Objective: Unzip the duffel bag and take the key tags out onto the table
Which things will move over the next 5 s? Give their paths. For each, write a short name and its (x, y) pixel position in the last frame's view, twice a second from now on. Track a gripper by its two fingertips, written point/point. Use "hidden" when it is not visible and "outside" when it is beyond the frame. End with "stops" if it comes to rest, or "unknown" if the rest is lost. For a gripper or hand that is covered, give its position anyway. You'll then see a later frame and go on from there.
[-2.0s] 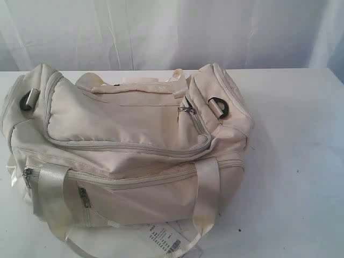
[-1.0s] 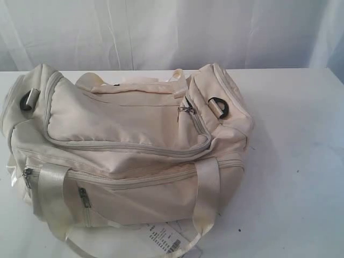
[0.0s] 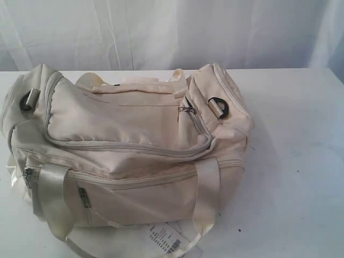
robot's left gripper: outside outside outside outside (21, 98)/(53, 84) (60, 129)/(79, 121) (55, 99)/(59, 98) (51, 82)/(74, 86) (146, 66)/(169, 72) (164, 105)/(184, 120) (168, 131)/(186, 149)
robot's right gripper: outside (260, 74)/(260, 74) (243, 84)/(243, 84) (243, 83)/(243, 83) (234, 93)/(266, 98) (213, 113)/(234, 119) (216, 139)/(220, 139) (217, 136)/(221, 135) (213, 135)/(217, 134) (213, 134)/(217, 133) (213, 130)/(216, 129)

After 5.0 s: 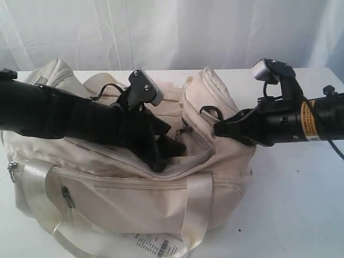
robot's left gripper: (168, 131)/(186, 149) (169, 138)/(180, 148) (173, 141)/(176, 144) (173, 137)/(189, 154) (183, 132)/(195, 142) (176, 130)/(191, 142) (178, 136)/(188, 144) (176, 133)/(178, 135) (185, 146)/(186, 148) (197, 139)/(199, 140) (208, 156)/(210, 158)
robot's right gripper: (213, 130)/(216, 129) (212, 128)/(216, 127) (212, 127)/(216, 127) (212, 127)/(216, 127) (212, 126)/(216, 126) (212, 126)/(216, 126) (212, 126)/(216, 126) (213, 126)/(217, 126) (211, 123)/(215, 123) (206, 119)/(209, 119) (198, 74)/(218, 73)

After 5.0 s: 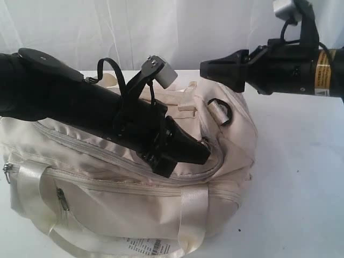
cream duffel bag: (123, 158) (123, 158) (124, 159) (123, 159) (123, 159) (122, 159) (121, 159) (122, 165) (127, 187) (130, 184) (131, 180)
robot's left gripper: (208, 156)/(210, 158) (209, 157)/(211, 159) (208, 153)/(210, 155) (213, 154)/(215, 155) (235, 160)/(237, 162) (240, 133)/(242, 136) (247, 154)/(249, 157) (231, 188)/(234, 191) outside (226, 195)/(228, 199) (218, 126)/(220, 129)
robot's right gripper: (198, 74)/(218, 73) (188, 96)/(207, 94) (189, 119)/(206, 118) (189, 113)/(192, 112) (189, 109)/(192, 108) (193, 90)/(196, 89) (195, 85)/(198, 84) (199, 76)/(201, 75) (205, 63)/(211, 60) (198, 65)/(210, 55) (212, 95)/(228, 83)

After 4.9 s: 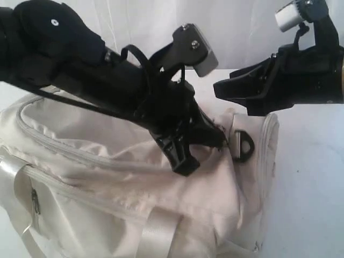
cream duffel bag: (131, 180) (131, 180) (131, 180) (131, 179) (132, 178) (135, 174) (140, 170) stops
robot's left gripper: (225, 139)/(227, 142) (202, 129)/(204, 131) (207, 130)/(208, 132) (215, 127)/(217, 130) (218, 121)/(220, 124) (200, 109)/(214, 138) (188, 128)/(203, 157) (187, 133)/(194, 144) (191, 141)/(193, 145) (188, 150)/(189, 154) (187, 150)/(189, 154)
robot's right gripper: (212, 90)/(227, 79) (215, 108)/(232, 92) (204, 134)/(222, 112) (194, 141)/(208, 122) (200, 133)/(205, 124) (218, 115)/(223, 109) (230, 103)/(236, 97) (228, 102)/(234, 96) (228, 89)/(238, 80) (225, 82)/(250, 64) (188, 75)/(204, 64)

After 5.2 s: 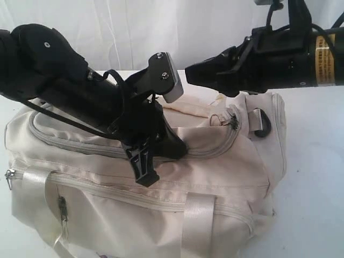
robot's left gripper: (187, 151)/(188, 155) (187, 149)/(188, 153) (182, 145)/(184, 149) (181, 136)/(183, 140) (181, 135)/(182, 139) (181, 137)/(182, 141) (178, 124)/(182, 136) (199, 138)/(209, 166) (205, 143)/(215, 171) (215, 137)/(227, 161) (223, 137)/(236, 162)
robot's right gripper: (184, 75)/(200, 68) (184, 96)/(198, 94) (185, 103)/(199, 101) (190, 113)/(203, 111) (198, 91)/(202, 90) (203, 88)/(206, 85) (202, 138)/(206, 135) (198, 144)/(201, 141) (204, 136)/(207, 132) (208, 129)/(211, 126) (207, 132)/(210, 128)

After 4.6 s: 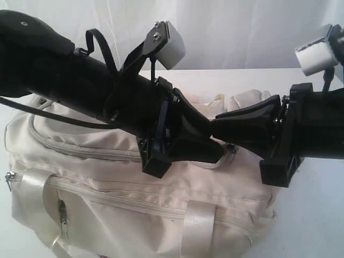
robot's left gripper: (216, 135)/(229, 159) (225, 137)/(237, 162) (230, 138)/(241, 165) (241, 237)/outside (266, 216)/(283, 245) (269, 213)/(289, 251) (257, 190)/(272, 231) (264, 169)/(271, 212) (282, 168)/(284, 213) (289, 141)/(290, 185) (286, 135)/(286, 175)
robot's right gripper: (209, 129)/(212, 125) (206, 133)/(210, 128) (206, 131)/(215, 118) (261, 61)/(284, 50) (265, 56)/(302, 43) (260, 59)/(296, 45) (260, 59)/(296, 45) (260, 59)/(296, 45) (254, 66)/(289, 54) stops

